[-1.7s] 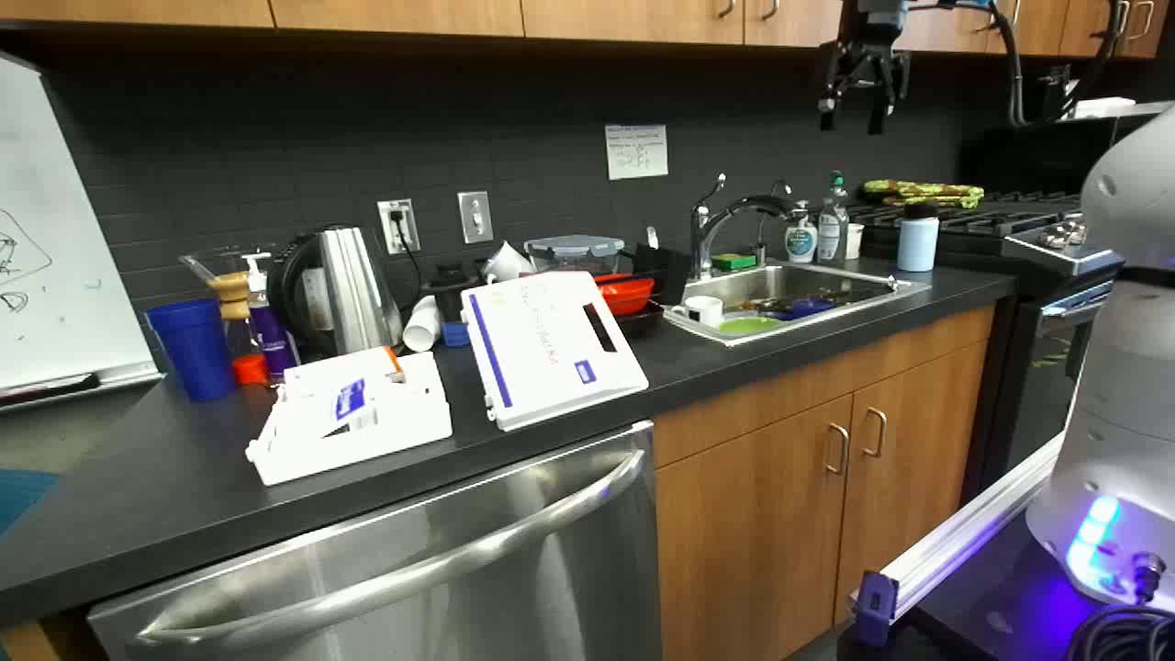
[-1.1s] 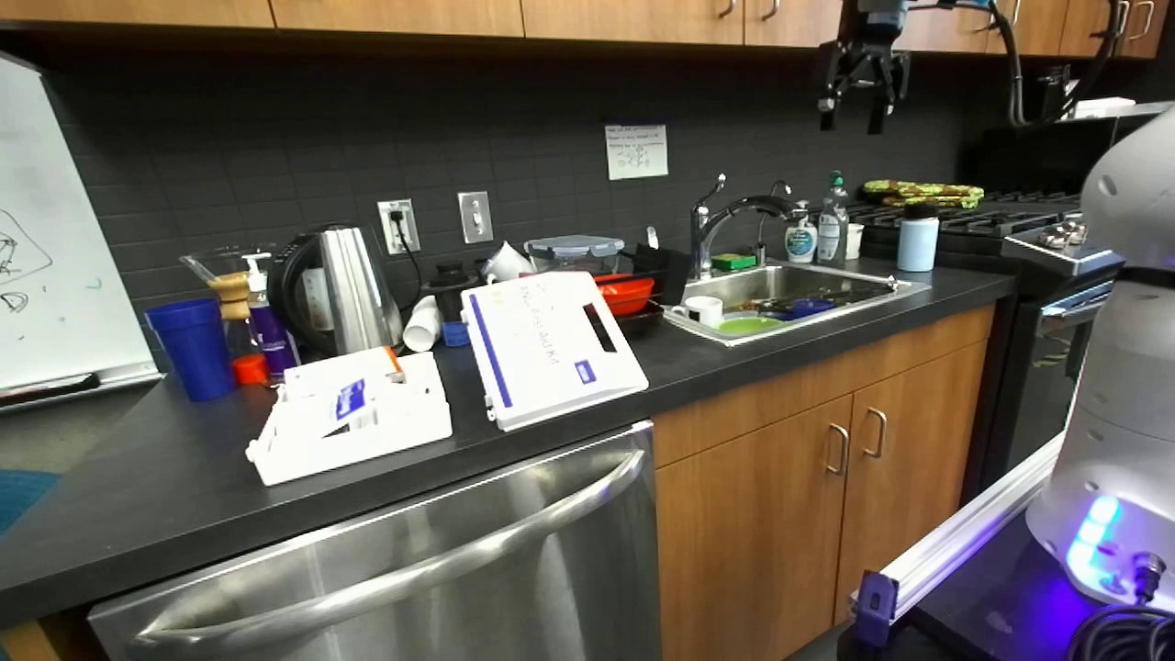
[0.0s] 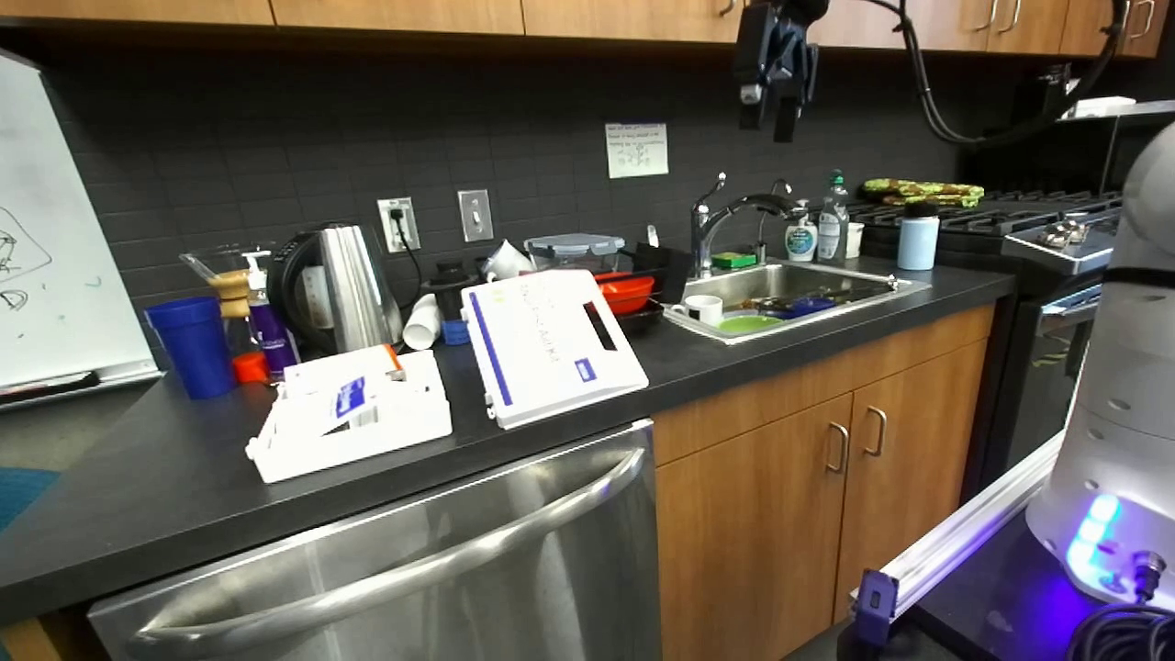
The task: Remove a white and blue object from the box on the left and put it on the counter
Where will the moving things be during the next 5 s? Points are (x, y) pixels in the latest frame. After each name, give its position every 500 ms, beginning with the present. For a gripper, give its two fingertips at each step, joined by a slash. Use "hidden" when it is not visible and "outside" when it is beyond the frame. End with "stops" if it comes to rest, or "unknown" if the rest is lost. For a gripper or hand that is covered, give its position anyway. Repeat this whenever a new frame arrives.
black robot gripper: (782, 141)/(749, 127) (726, 209)/(712, 190) (671, 276)/(676, 253) (615, 336)/(637, 307) (560, 365)/(589, 328) (505, 394)/(542, 348) (431, 406)/(482, 355) (395, 409)/(454, 356) (387, 408)/(448, 354) (334, 417)/(396, 354) (290, 439)/(349, 369)

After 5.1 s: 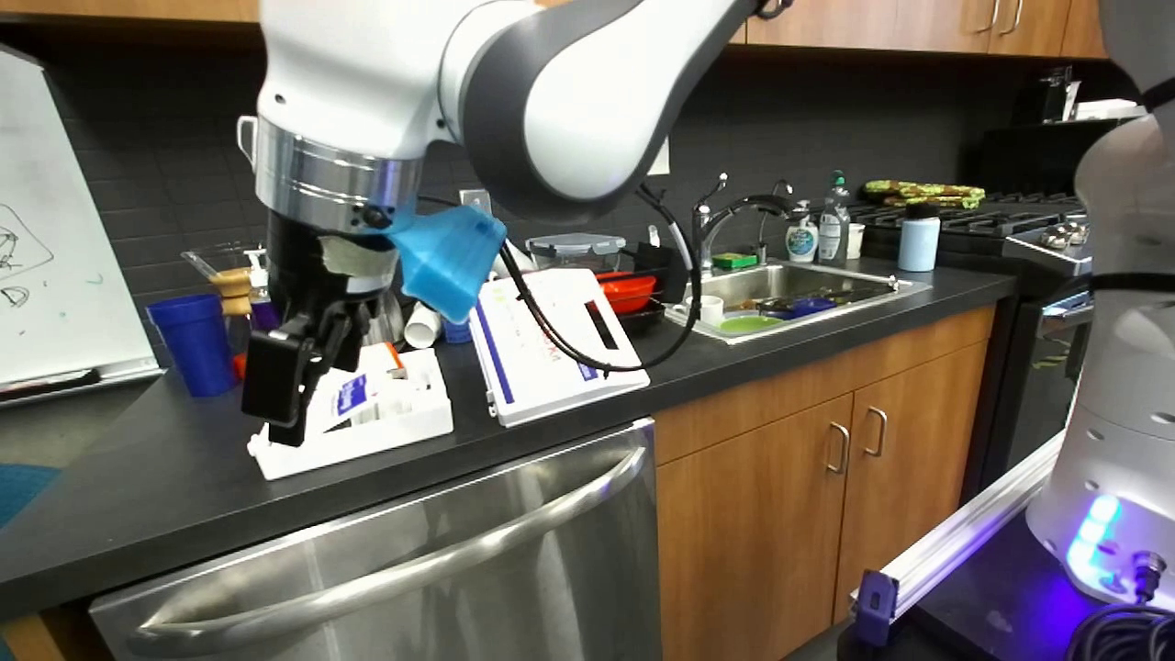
black robot gripper: (285, 442)/(343, 371) (252, 372)/(340, 324) (279, 360)/(378, 329) (298, 357)/(405, 339) (295, 367)/(402, 352) (299, 378)/(402, 362) (302, 389)/(402, 372) (309, 394)/(404, 375) stops

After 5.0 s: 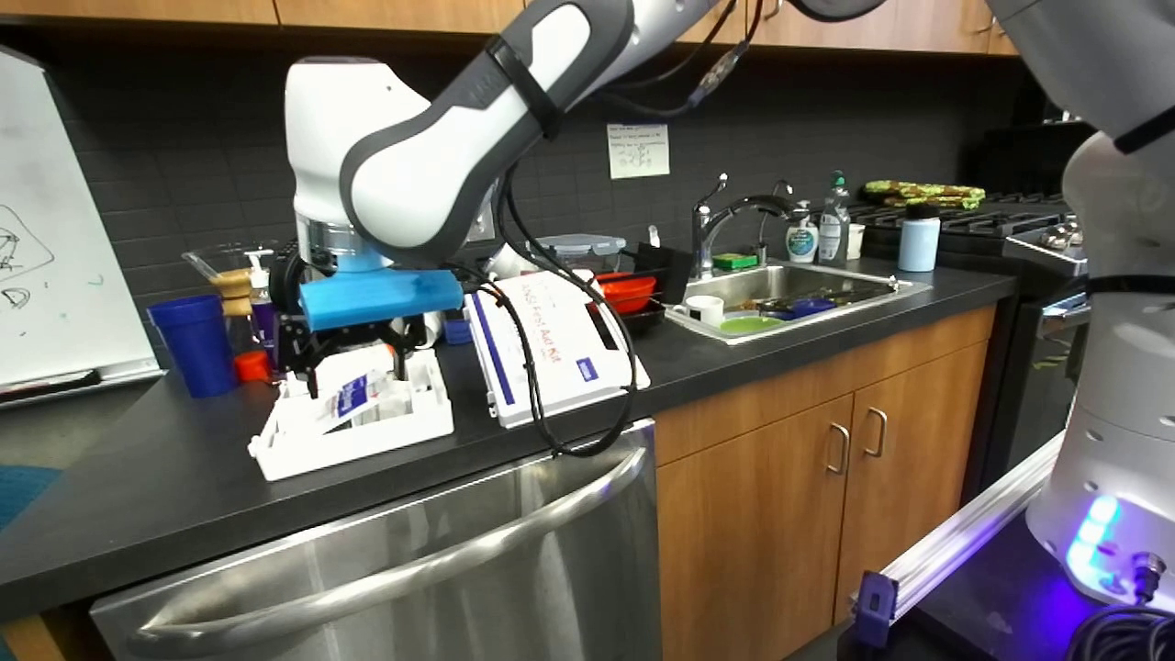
white and blue packet: (327, 413) (327, 413) (327, 413) (321, 413) (313, 412) (296, 405) (287, 373) (299, 314) (310, 255) (471, 243) (554, 253)
black robot gripper: (314, 398)/(400, 380) (321, 404)/(403, 384) (338, 409)/(389, 395) (340, 406)/(363, 399) (334, 400)/(340, 398) (313, 383)/(321, 382) (307, 344)/(314, 344) (321, 286)/(329, 287) (336, 228)/(343, 229) (491, 219)/(497, 221) (572, 232)/(577, 233)

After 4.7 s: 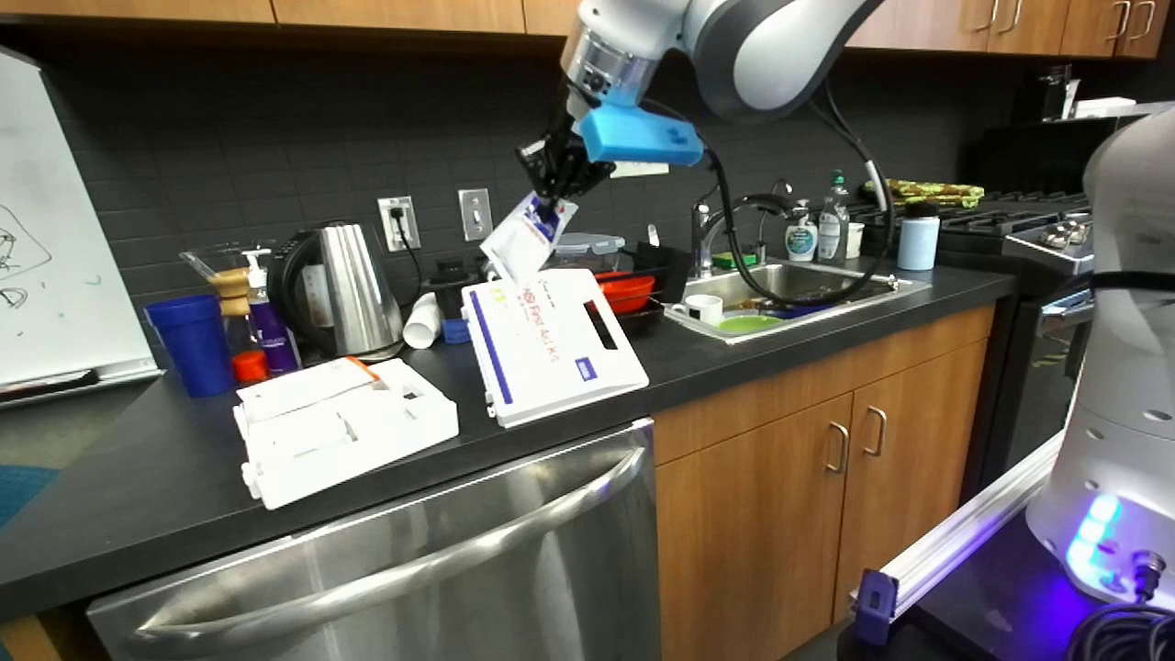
white and blue packet: (525, 239) (569, 260) (613, 281) (653, 303) (657, 332) (657, 327) (651, 332) (646, 336) (644, 340) (644, 348) (646, 354)
black robot gripper: (543, 217)/(549, 219) (586, 239)/(592, 240) (629, 262)/(634, 262) (667, 285)/(673, 285) (668, 314)/(674, 314) (668, 309)/(674, 309) (663, 319)/(669, 319) (661, 326)/(666, 326) (661, 331)/(666, 331) (652, 335)/(678, 332) (644, 335)/(693, 328)

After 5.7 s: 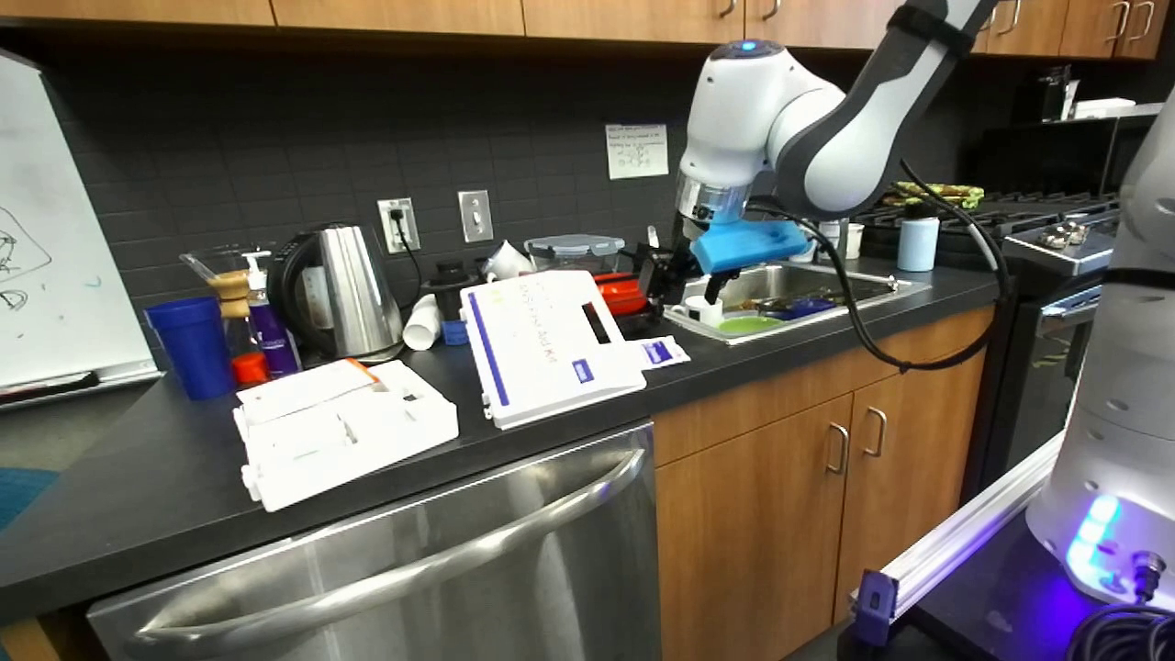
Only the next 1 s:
black robot gripper: (654, 319)/(709, 307) (613, 320)/(668, 312) (608, 321)/(665, 310)

